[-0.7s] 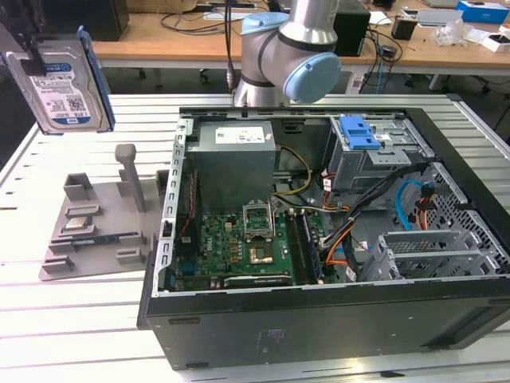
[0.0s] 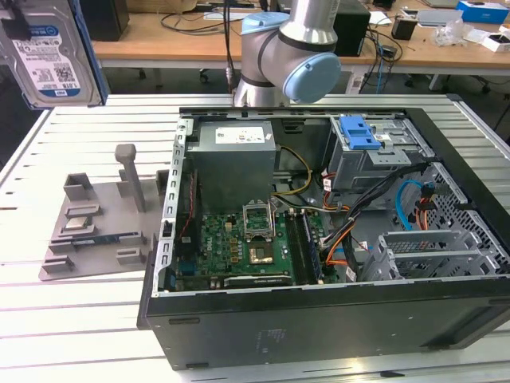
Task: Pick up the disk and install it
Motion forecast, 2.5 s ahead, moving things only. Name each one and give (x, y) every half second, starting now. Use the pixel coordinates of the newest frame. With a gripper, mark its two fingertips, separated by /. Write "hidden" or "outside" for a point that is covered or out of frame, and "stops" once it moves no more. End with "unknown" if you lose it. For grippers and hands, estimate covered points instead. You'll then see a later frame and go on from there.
hard disk in blue caddy: (49, 54) (46, 45) (44, 39) (42, 34) (45, 34) (47, 34)
robot gripper: (18, 37)/(27, 30) (13, 27)/(23, 20) (10, 19)/(20, 13) (8, 14)/(18, 8) (11, 14)/(21, 8) (14, 14)/(24, 8)

